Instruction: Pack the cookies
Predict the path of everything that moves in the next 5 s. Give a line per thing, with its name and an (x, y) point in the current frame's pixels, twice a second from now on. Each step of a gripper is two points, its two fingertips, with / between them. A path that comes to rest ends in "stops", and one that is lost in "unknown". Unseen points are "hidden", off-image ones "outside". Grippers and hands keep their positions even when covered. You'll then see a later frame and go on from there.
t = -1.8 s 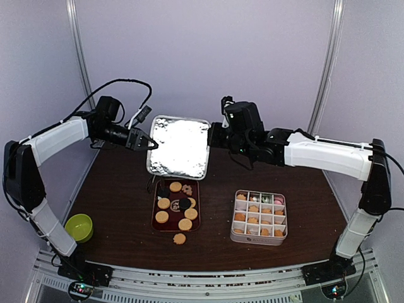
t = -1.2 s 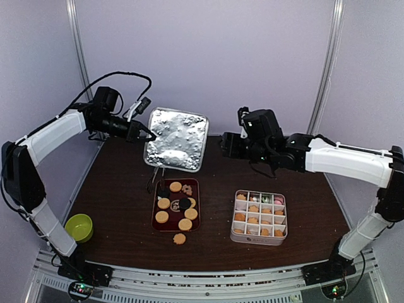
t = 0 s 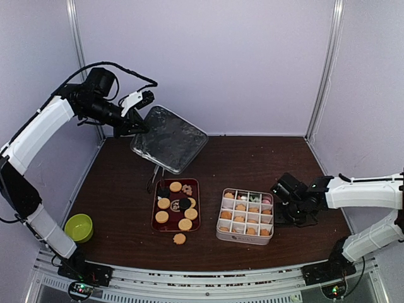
pink bunny tin lid: (169, 140) (177, 137) (185, 135) (189, 137) (193, 141) (209, 169) (226, 201) (228, 206) (230, 210) stops
pink divided cookie tin: (246, 216) (235, 214) (224, 213) stops
robot's left gripper: (148, 129)/(148, 131) (145, 140)/(145, 143) (160, 129)/(160, 131) (163, 123)/(164, 124) (162, 118)/(166, 133) (166, 153)/(155, 180) (169, 177)/(155, 199) (174, 183)/(160, 202) (175, 183)/(163, 202) (177, 181)/(166, 201) (181, 184)/(171, 203)
robot's right gripper: (273, 219)/(286, 219) (248, 190)/(264, 191) (231, 148)/(241, 161) (211, 120)/(208, 138) (213, 132)/(212, 135) (233, 173)/(232, 175) (238, 195)/(238, 199) (239, 195)/(246, 205) (250, 212)/(265, 216) (249, 217)/(265, 220) (242, 218)/(256, 222)

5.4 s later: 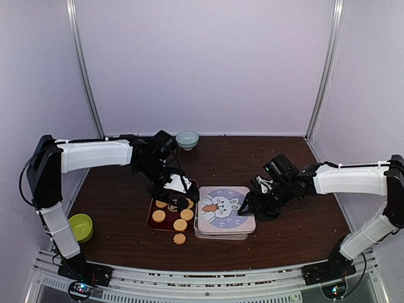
pink bunny tin lid: (226, 210) (218, 208) (220, 208) (217, 208) (214, 208) (216, 208) stops
robot's left gripper: (185, 188)/(175, 205) (192, 190)/(183, 206) (197, 188)/(191, 203) (192, 185)/(188, 199) (190, 186)/(185, 200) (197, 181)/(193, 196) (196, 176)/(192, 192) (190, 189)/(186, 204) (198, 183)/(194, 198) (194, 183)/(190, 200) (191, 182)/(189, 198)
robot's right gripper: (238, 214)/(253, 218) (230, 215)/(245, 218) (235, 218)/(250, 220) (227, 225)/(242, 223) (229, 226)/(245, 223) (237, 225)/(252, 223) (237, 222)/(250, 221) (244, 221)/(256, 219) (244, 221)/(257, 219) (247, 209)/(260, 208) (221, 197)/(232, 199)

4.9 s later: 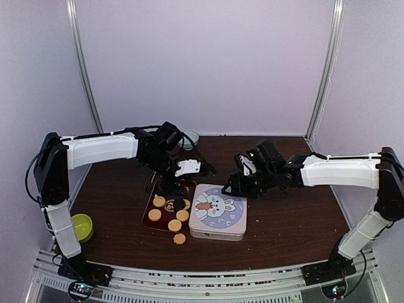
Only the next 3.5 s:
robot's left gripper: (191, 181)/(188, 197) (197, 188)/(192, 206) (203, 196)/(192, 218) (196, 186)/(188, 211) (127, 143)/(136, 162) (92, 157)/(110, 162) (91, 163)/(110, 168) (90, 158)/(110, 164)
robot's right gripper: (223, 191)/(234, 193) (214, 188)/(223, 191) (210, 182)/(219, 185) (223, 176)/(240, 180) (259, 149)/(282, 153) (305, 157)/(329, 162) (316, 163)/(339, 170) (313, 162)/(335, 167)

